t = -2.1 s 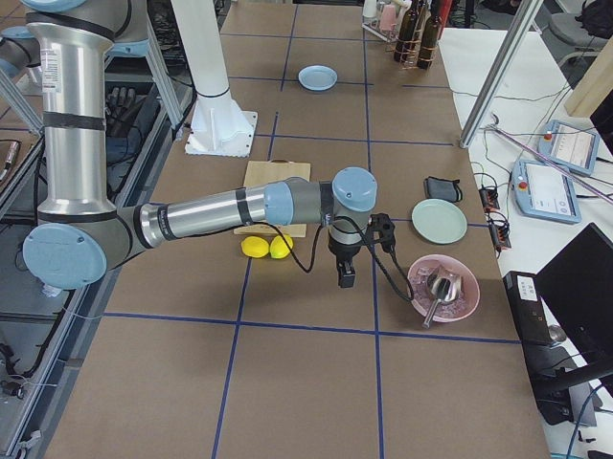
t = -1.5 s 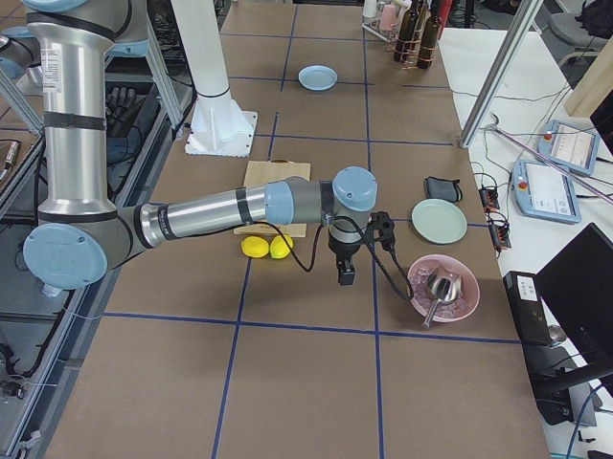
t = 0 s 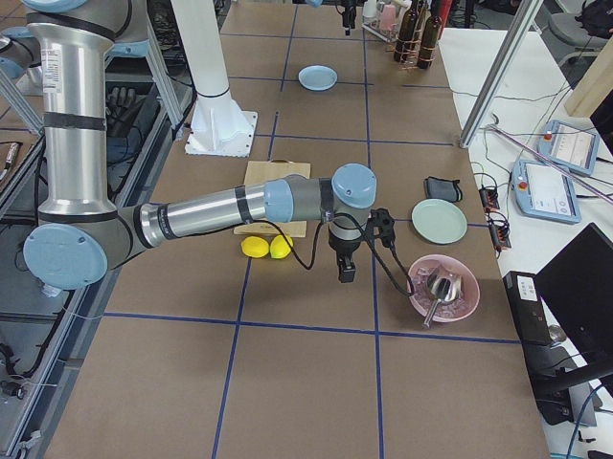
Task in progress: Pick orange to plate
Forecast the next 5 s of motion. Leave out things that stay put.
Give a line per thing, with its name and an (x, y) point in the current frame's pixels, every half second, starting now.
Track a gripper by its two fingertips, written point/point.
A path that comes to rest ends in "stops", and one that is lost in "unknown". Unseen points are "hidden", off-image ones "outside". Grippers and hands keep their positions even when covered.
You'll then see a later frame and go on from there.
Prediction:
light blue plate: (317, 77) (317, 77) (317, 77) (317, 77) (320, 77) (328, 79) (351, 93) (351, 119) (346, 136) stops
robot's left gripper: (352, 34)/(348, 40) (334, 57)/(333, 63) (326, 68)/(325, 72) (323, 71)/(322, 75) (322, 72)/(322, 73) (330, 70)/(330, 70) (353, 84)/(353, 84) (350, 115)/(350, 115) (345, 126)/(345, 126) (350, 107)/(349, 114) (367, 47)/(360, 57)

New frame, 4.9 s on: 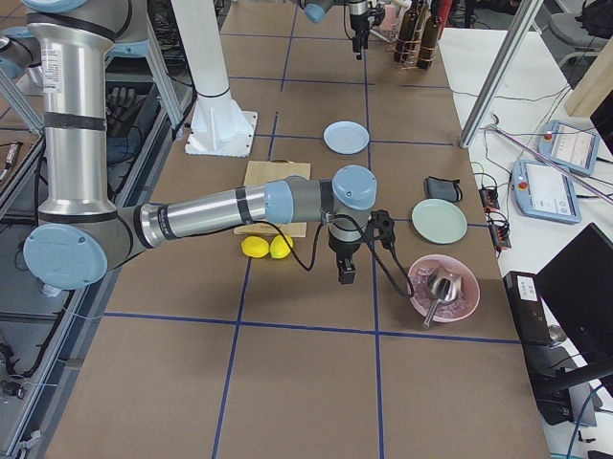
orange: hidden hidden hidden (359, 227) (359, 227) (359, 227) (360, 224) (360, 217) (356, 185) (352, 154) (349, 135)
robot's left gripper: (365, 53)/(359, 63) (359, 3)/(353, 11) outside/(337, 0) stops
robot's right gripper: (337, 248)/(343, 279) (341, 243)/(347, 274) (352, 224)/(358, 252) (358, 210)/(365, 233) (365, 209)/(371, 231) (360, 212)/(367, 232) (357, 217)/(364, 237) (361, 209)/(367, 225) (364, 159)/(366, 173) (359, 130)/(359, 142) (350, 132)/(350, 143)

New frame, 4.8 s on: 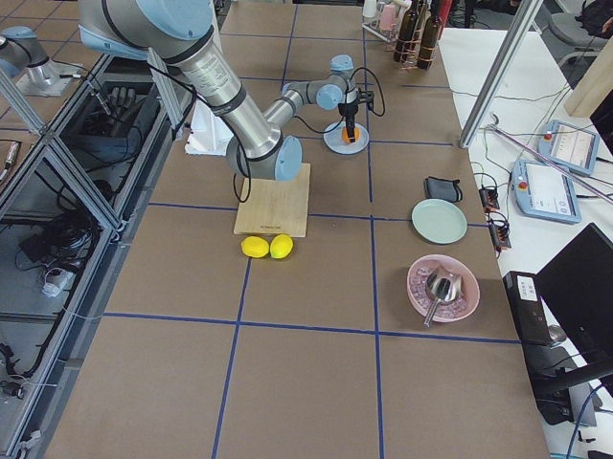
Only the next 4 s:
robot's right gripper: (353, 131)/(353, 142) (349, 131)/(349, 143) (356, 128)/(356, 141) (382, 142)/(388, 159) (390, 194)/(404, 217) (356, 266)/(367, 297) (328, 282)/(334, 314) stops

